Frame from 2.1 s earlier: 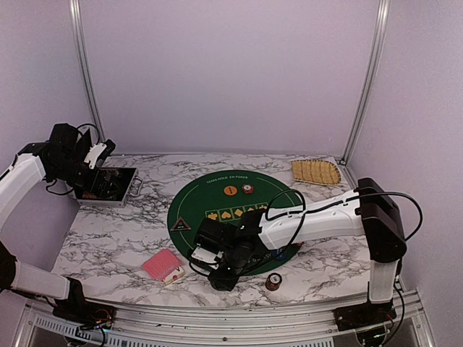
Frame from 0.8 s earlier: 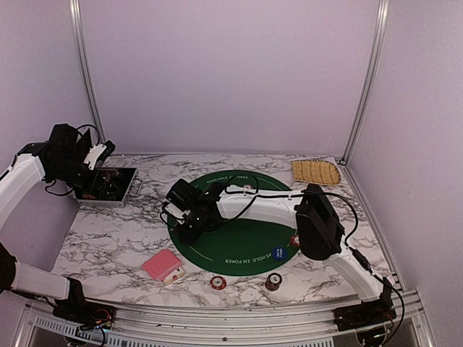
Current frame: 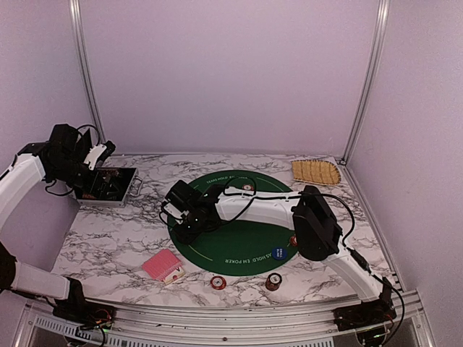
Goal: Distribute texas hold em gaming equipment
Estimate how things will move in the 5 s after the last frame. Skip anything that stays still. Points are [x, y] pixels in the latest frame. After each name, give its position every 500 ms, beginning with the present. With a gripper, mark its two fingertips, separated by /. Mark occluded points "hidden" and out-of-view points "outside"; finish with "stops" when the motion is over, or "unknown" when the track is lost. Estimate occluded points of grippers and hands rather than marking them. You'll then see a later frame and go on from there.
robot's right gripper: [180, 239]/[188, 232] [181, 240]/[189, 233] [180, 242]/[188, 235] [179, 244]/[191, 233] [199, 236]/[215, 221] [248, 269]/[268, 250] [261, 282]/[279, 266] [265, 286]/[279, 273] [267, 283]/[277, 274] stops

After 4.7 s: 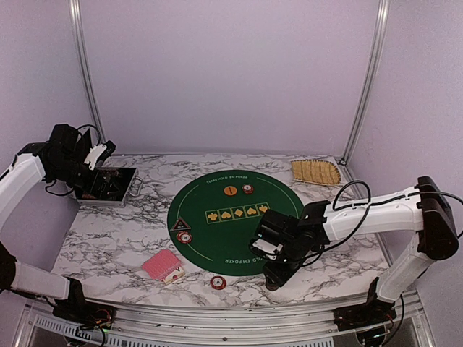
black poker chip stack: hidden [271, 272] hidden hidden hidden [264, 260] stops
robot's right gripper: [268, 284]/[278, 275] [267, 280]/[276, 272] [263, 258]/[273, 250] [258, 264]/[267, 257] [257, 264]/[268, 256] [259, 258]/[273, 247] [265, 285]/[281, 269] [266, 288]/[280, 274] [268, 285]/[278, 276] [264, 272]/[273, 263] [246, 209]/[255, 203]

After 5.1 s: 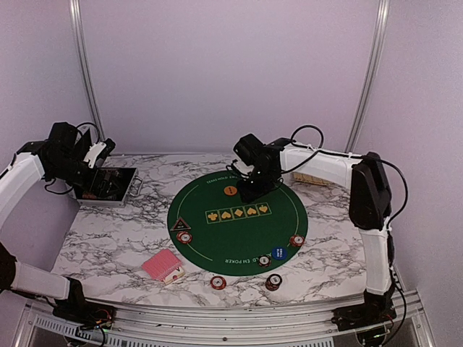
robot's right gripper: [244, 201]/[253, 196] [257, 182]/[266, 179] [256, 191]/[265, 189] [254, 191]/[267, 188] [261, 178]/[274, 174] [255, 248]/[273, 233] [263, 287]/[280, 270] [266, 290]/[281, 275] [267, 287]/[279, 274] [268, 283]/[276, 274] [232, 260]/[241, 252]

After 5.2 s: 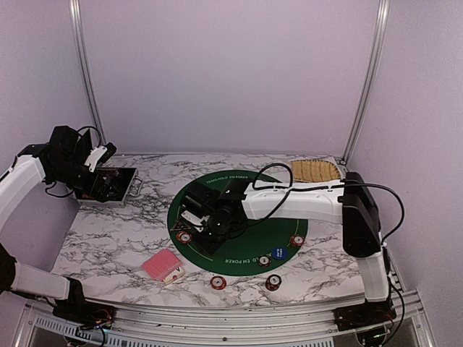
robot's left gripper: [105, 184]/[122, 194] [105, 184]/[122, 194] [107, 185]/[123, 195] [129, 209]/[143, 225] [127, 212]/[140, 229] [125, 209]/[138, 227] stops
robot's right gripper: [202, 251]/[210, 243] [188, 253]/[196, 245] [189, 251]/[202, 240] [194, 232]/[208, 224] [186, 247]/[186, 247] [186, 253]/[186, 253] [184, 258]/[184, 258] [181, 263]/[181, 263] [181, 266]/[181, 266] [179, 258]/[180, 258] [178, 259]/[178, 259]

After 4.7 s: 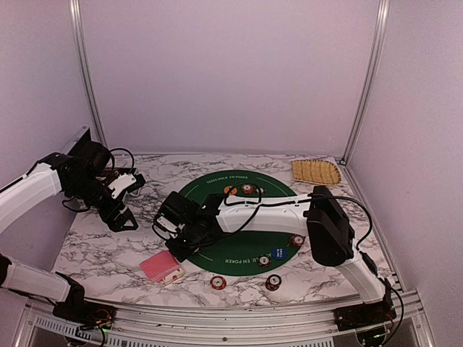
red-backed card deck: [159, 265] [159, 265] [159, 265] [159, 265] [159, 265] [159, 265] [158, 265] [155, 252] [153, 248] stops
playing card box: [167, 270] [167, 270] [167, 270] [167, 270] [167, 270] [167, 270] [166, 270] [161, 258] [159, 254] stops
robot's left gripper: [123, 208]/[136, 227] [123, 207]/[136, 227] [123, 208]/[136, 227] [137, 224]/[147, 246] [138, 216]/[149, 240] [123, 204]/[136, 225] [116, 206]/[129, 227] [115, 206]/[128, 227] [128, 216]/[139, 235] [134, 235]/[144, 257] [139, 239]/[147, 261]
robot's right gripper: [176, 254]/[176, 254] [177, 259]/[177, 259] [180, 259]/[181, 257] [190, 238]/[208, 227] [198, 255]/[204, 250] [182, 286]/[182, 286] [169, 285]/[170, 285] [166, 270]/[166, 270] [165, 266]/[165, 266] [181, 255]/[183, 253] [188, 258]/[194, 253]

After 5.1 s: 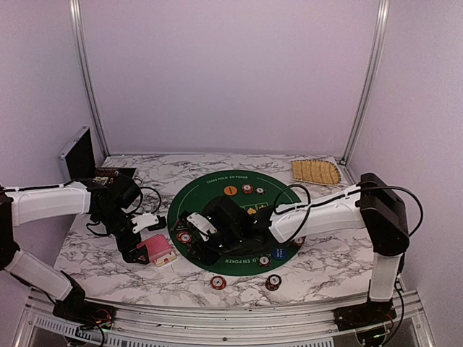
robot's left gripper: [140, 240]/[148, 262] [142, 243]/[149, 265] [142, 244]/[151, 265] [141, 246]/[151, 267] [142, 246]/[152, 267] [144, 247]/[152, 265] [144, 247]/[151, 264] [145, 248]/[151, 262] [145, 248]/[151, 263] [144, 249]/[149, 264] [144, 244]/[150, 259]
robot's right gripper: [188, 257]/[194, 252] [188, 256]/[198, 247] [188, 254]/[199, 245] [188, 254]/[199, 245] [190, 254]/[200, 245] [190, 252]/[200, 244] [191, 253]/[200, 246] [193, 254]/[202, 247] [194, 251]/[204, 246] [190, 249]/[202, 245] [189, 245]/[200, 243]

